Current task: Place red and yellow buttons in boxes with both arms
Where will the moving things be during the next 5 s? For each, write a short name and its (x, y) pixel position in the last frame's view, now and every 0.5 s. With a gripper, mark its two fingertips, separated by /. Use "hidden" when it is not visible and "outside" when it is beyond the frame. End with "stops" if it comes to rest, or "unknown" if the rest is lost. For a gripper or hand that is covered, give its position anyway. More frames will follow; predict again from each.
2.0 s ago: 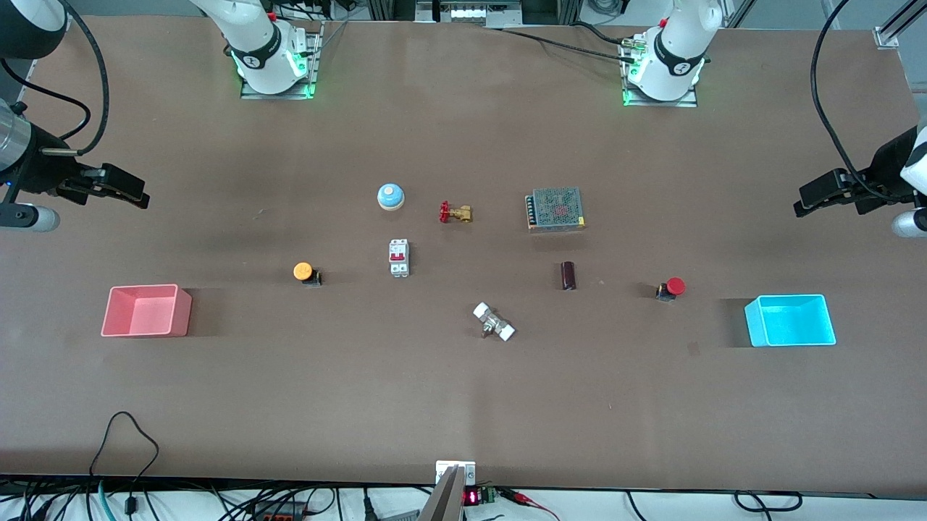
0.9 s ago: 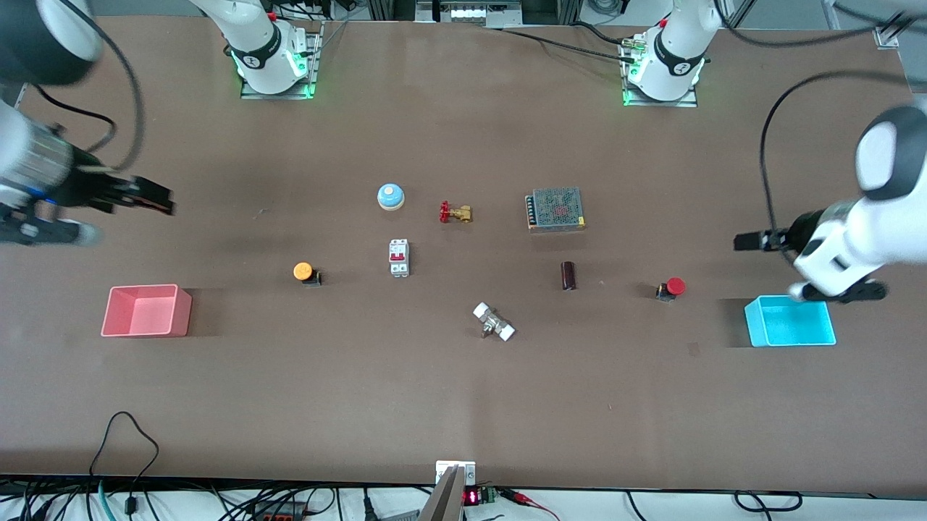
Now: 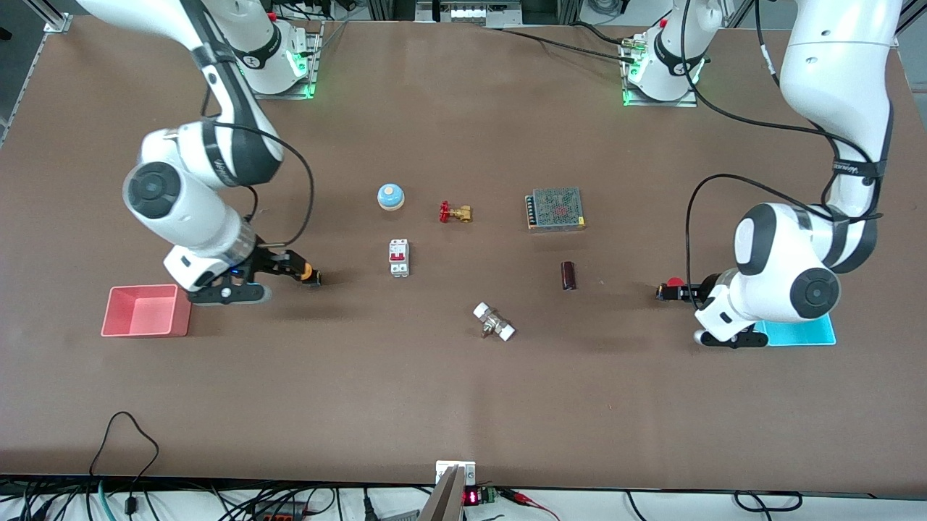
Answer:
yellow push button: (306, 274) (306, 274) (306, 274) (306, 274) (306, 274) (302, 273) (268, 270) (169, 271) (136, 292) (124, 303) (128, 306)
red push button: (671, 288) (671, 288) (671, 288) (671, 288) (671, 288) (679, 291) (733, 304) (813, 305) (810, 313) stops
robot's left gripper: (667, 293)/(706, 294) (654, 292)/(691, 292) (648, 289)/(684, 290) (646, 286)/(678, 287) (652, 284)/(676, 286) (657, 285)/(673, 287) (723, 305)/(741, 305) (798, 301)/(816, 298) (786, 307)/(803, 305) (793, 315)/(811, 313) (784, 309)/(801, 307)
robot's right gripper: (253, 279)/(297, 277) (278, 285)/(318, 281) (280, 285)/(319, 281) (284, 283)/(323, 279) (294, 284)/(317, 281) (301, 284)/(311, 282) (264, 285)/(275, 283) (161, 290)/(174, 286) (123, 316)/(136, 311) (110, 331)/(123, 326) (114, 332)/(126, 327)

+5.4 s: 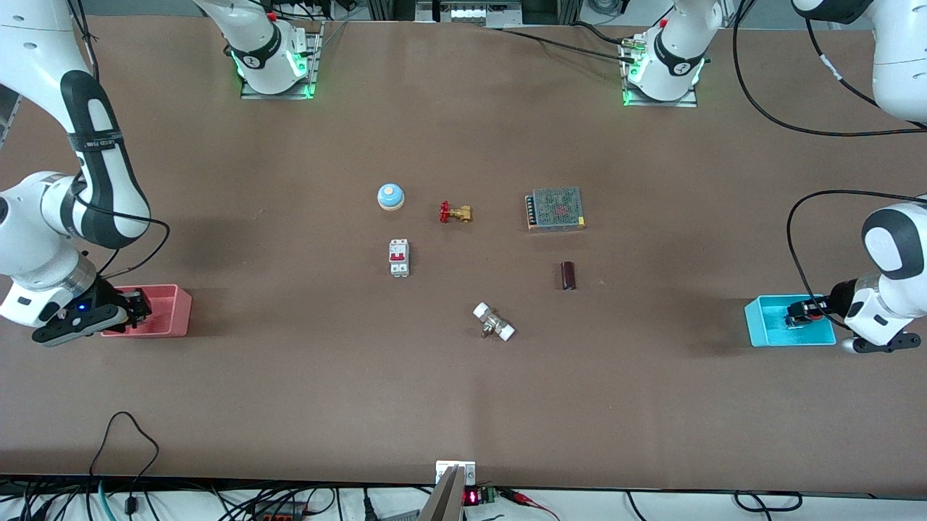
yellow push button: (132, 308) (140, 305) (146, 305) (149, 305) stops
robot's left gripper: (790, 312)/(806, 310) (781, 314)/(798, 312) (792, 326)/(829, 322) (757, 307)/(803, 308) (780, 250)/(831, 247) (788, 217)/(842, 214) stops
robot's right gripper: (125, 331)/(137, 327) (133, 327)/(144, 322) (138, 325)/(149, 321) (141, 325)/(153, 321) (143, 324)/(155, 320) (145, 324)/(156, 320) (146, 323)/(157, 320) (148, 323)/(160, 319) (144, 324)/(164, 318) (139, 324)/(167, 316) (125, 329)/(165, 317)

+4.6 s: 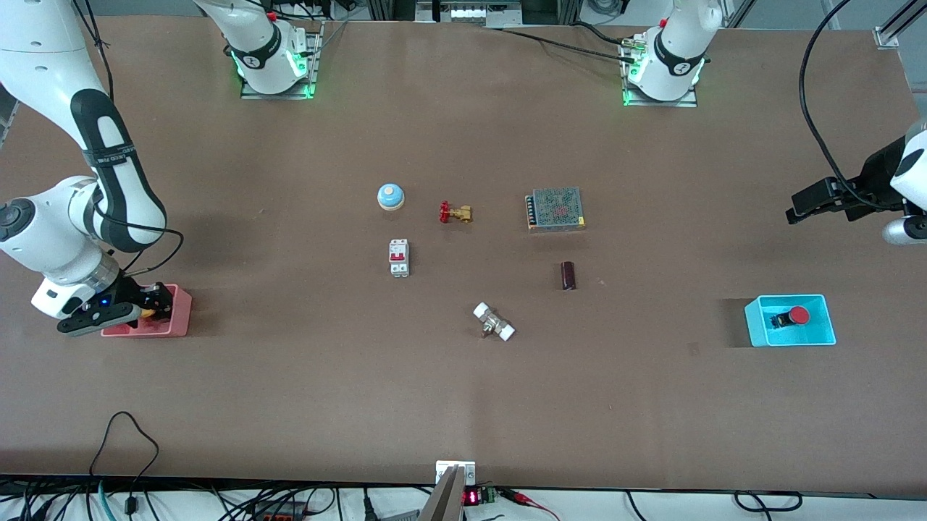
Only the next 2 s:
robot's right gripper: (137, 325)/(168, 316) (122, 329)/(164, 317) (108, 308)/(153, 292) (64, 222)/(120, 211) (69, 201)/(128, 194)

